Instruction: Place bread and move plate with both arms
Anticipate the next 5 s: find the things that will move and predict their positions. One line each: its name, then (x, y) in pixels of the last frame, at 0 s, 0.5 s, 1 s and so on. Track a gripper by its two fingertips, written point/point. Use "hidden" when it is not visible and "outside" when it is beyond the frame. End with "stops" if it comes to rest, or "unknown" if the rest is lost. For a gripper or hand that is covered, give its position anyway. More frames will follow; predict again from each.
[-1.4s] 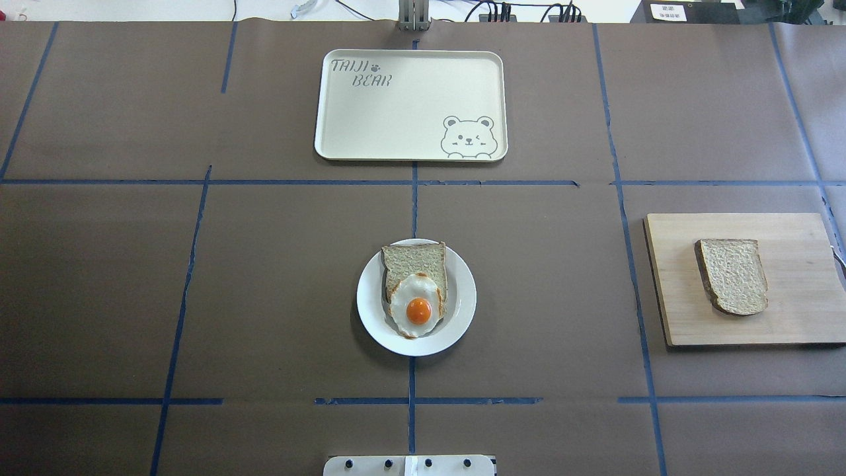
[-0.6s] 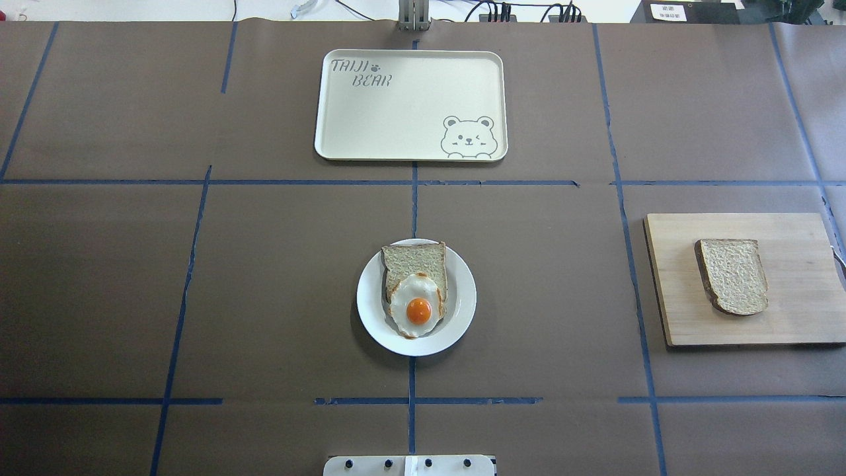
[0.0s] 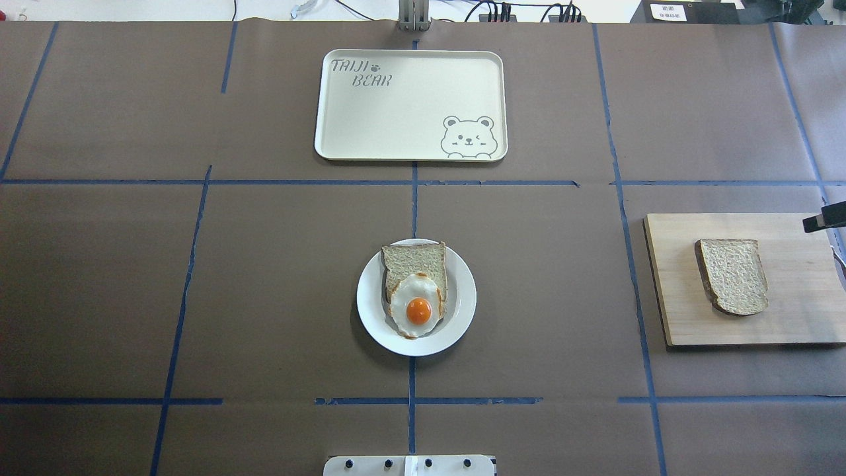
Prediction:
plain bread slice: (732, 276) (732, 276) (732, 276) (732, 276) (732, 276) (732, 276) (728, 277) (722, 278) (703, 275) (662, 249) (580, 214)
robot's right gripper: (806, 227)/outside (751, 251)/(789, 255) (744, 271)/(781, 274) (747, 282)/(779, 284) (750, 289)/(779, 290) (746, 289)/(772, 290) (749, 289)/(763, 290) (754, 289)/(755, 289) (743, 289)/(744, 289) (706, 263)/(706, 263) (618, 220)/(618, 220)

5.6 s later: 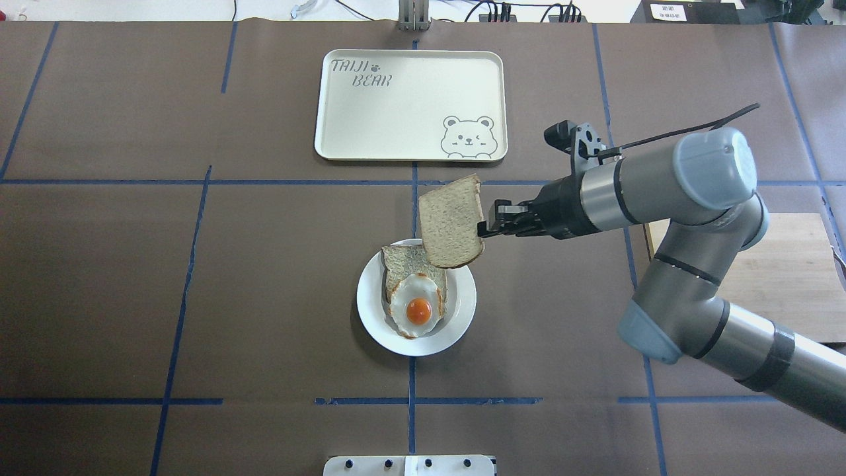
plain bread slice: (451, 222) (423, 251) (407, 273) (414, 278) (416, 285) stops
robot's left gripper: outside outside outside outside outside outside outside outside outside outside (18, 187)/(53, 187)
robot's right gripper: (479, 231)/(480, 231) (432, 264)/(433, 264) (432, 283)/(433, 283) (443, 288)/(444, 288) (445, 301)/(446, 301) (442, 306)/(445, 306) (448, 279)/(479, 282) (534, 200)/(581, 202) (699, 182)/(744, 171) outside outside

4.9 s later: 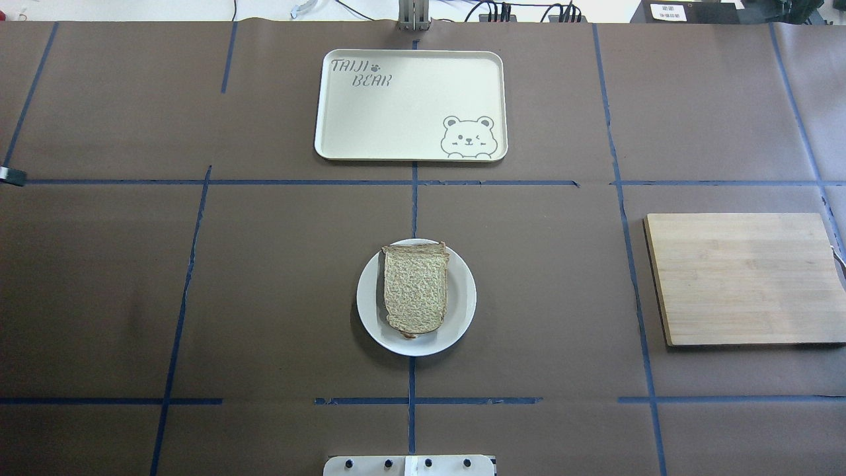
plain bread slice: (415, 288) (415, 288) (415, 288) (415, 288) (415, 288) (415, 288) (418, 288) (424, 277) (418, 245) (403, 176) (395, 105)
white round plate: (416, 297) (416, 297) (416, 297) (416, 297) (416, 297) (416, 297) (418, 296) (423, 287) (418, 255) (407, 189) (399, 116)
bread slice with fried egg: (415, 288) (415, 288) (415, 288) (415, 288) (415, 288) (415, 288) (417, 288) (422, 278) (415, 246) (402, 179) (393, 110)
robot's left gripper: outside/(27, 182) (117, 219)/(150, 209) (238, 250)/(269, 234) (334, 304)/(365, 288) (365, 313)/(383, 303) (370, 312)/(381, 306) (376, 309)/(379, 307) (382, 299)/(383, 298) (377, 269)/(378, 268) (369, 208)/(370, 206) (368, 131)/(369, 129)

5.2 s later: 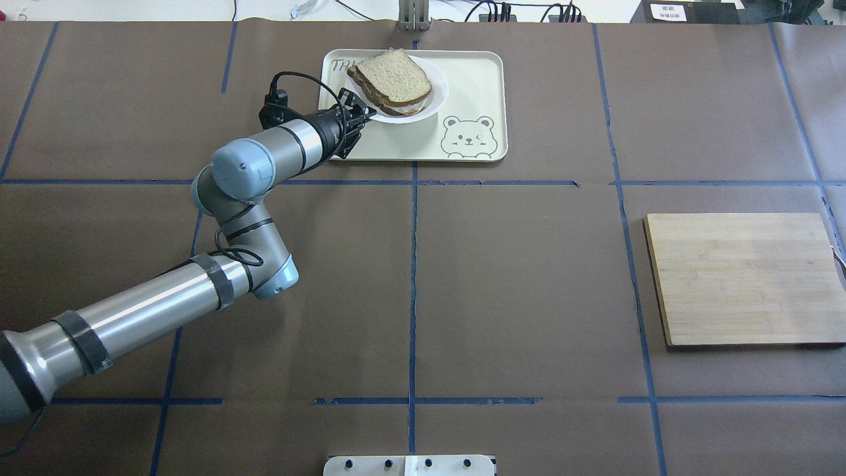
robot's left gripper: (373, 115)/(374, 113) (382, 109)/(382, 107) (374, 125)/(381, 96) (315, 152)/(332, 115) (175, 140)/(207, 125) (27, 116)/(66, 126) outside outside outside outside outside

